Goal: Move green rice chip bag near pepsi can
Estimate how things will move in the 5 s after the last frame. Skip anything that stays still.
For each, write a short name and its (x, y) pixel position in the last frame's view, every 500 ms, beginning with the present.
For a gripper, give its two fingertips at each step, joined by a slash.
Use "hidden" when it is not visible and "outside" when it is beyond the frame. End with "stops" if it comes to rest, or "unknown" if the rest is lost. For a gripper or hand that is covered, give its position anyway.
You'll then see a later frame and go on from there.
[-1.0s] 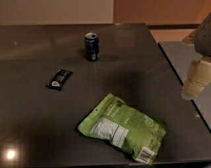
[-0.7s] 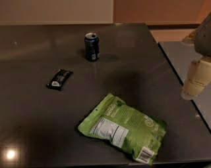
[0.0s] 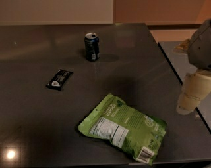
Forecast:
green rice chip bag: (124, 128) (124, 128) (124, 128) (124, 128) (124, 128) (124, 128) (124, 128) (127, 119) (130, 105) (129, 86) (123, 72)
robot gripper: (182, 113)/(174, 50) (173, 133)/(159, 65) (162, 149)/(147, 79) (152, 155)/(140, 87) (143, 161)/(132, 95) (139, 160)/(129, 102) (136, 155)/(128, 107) (136, 134)/(131, 103) (137, 116)/(134, 92) (135, 96)/(133, 73) (128, 80)/(128, 60)

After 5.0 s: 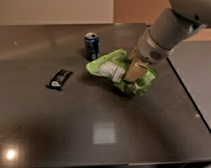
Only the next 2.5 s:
green rice chip bag: (123, 72) (121, 66) (119, 61) (118, 58) (120, 61) (122, 64)
robot gripper: (128, 80)/(128, 60) (126, 74)/(125, 54) (123, 67)/(123, 49) (121, 64)/(121, 44) (122, 67)/(121, 42) (122, 69)/(121, 40)

